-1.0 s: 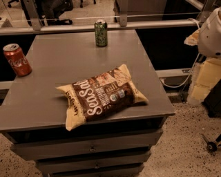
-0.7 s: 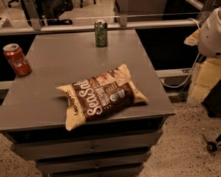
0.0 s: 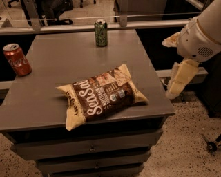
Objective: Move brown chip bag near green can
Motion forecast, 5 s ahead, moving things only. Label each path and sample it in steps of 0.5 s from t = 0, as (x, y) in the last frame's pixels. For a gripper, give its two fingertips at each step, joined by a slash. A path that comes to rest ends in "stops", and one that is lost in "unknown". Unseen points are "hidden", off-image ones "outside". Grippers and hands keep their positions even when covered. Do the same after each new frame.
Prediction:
brown chip bag: (102, 96) (102, 96) (102, 96) (102, 95) (104, 91) (106, 88) (114, 81) (125, 73) (136, 64) (147, 53) (149, 46)
robot gripper: (170, 97)/(163, 44) (155, 99)/(149, 49) (141, 101)/(136, 54) (131, 101)/(126, 60) (127, 95)/(125, 67) (124, 89)/(124, 75) (130, 81)/(131, 71) (141, 71)/(143, 62) (152, 61)/(154, 53) (161, 50)/(163, 43) (161, 44)/(163, 36)

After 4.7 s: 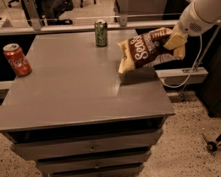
brown chip bag: (151, 49) (148, 44) (145, 40) (141, 36) (135, 36) (128, 35) (125, 35) (123, 35) stops
green can: (101, 33) (101, 33) (101, 33) (101, 33) (101, 33) (101, 33) (99, 33) (97, 33) (96, 32) stops
robot gripper: (164, 47)/(166, 39) (160, 42)/(161, 35) (156, 38)/(157, 31) (151, 34)/(152, 29) (145, 34)/(146, 28) (139, 33)/(140, 28) (135, 34)/(136, 28) (134, 35)/(135, 29) (133, 37)/(134, 31) (130, 41)/(131, 31) (127, 47)/(128, 25)

